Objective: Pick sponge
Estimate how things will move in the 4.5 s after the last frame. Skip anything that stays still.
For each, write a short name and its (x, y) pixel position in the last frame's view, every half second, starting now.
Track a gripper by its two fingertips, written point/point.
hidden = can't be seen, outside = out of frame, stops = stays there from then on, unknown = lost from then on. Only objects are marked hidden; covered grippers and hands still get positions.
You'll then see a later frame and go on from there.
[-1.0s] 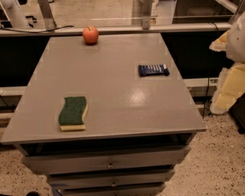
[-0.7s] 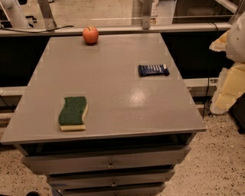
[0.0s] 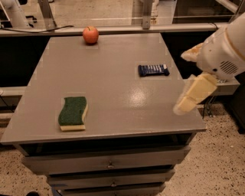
green and yellow sponge: (73, 113) (73, 113) (73, 113) (73, 113) (73, 113) (73, 113) (73, 113) (73, 110) (72, 111) (76, 96)
robot gripper: (177, 111)/(183, 56) (136, 113)/(147, 65) (109, 121)/(123, 72) (92, 130)/(108, 78) (86, 134)/(101, 82) (80, 138)/(94, 85) (74, 131)/(90, 87) (71, 122)/(85, 95) (71, 122)/(85, 99) (75, 107)/(89, 83)

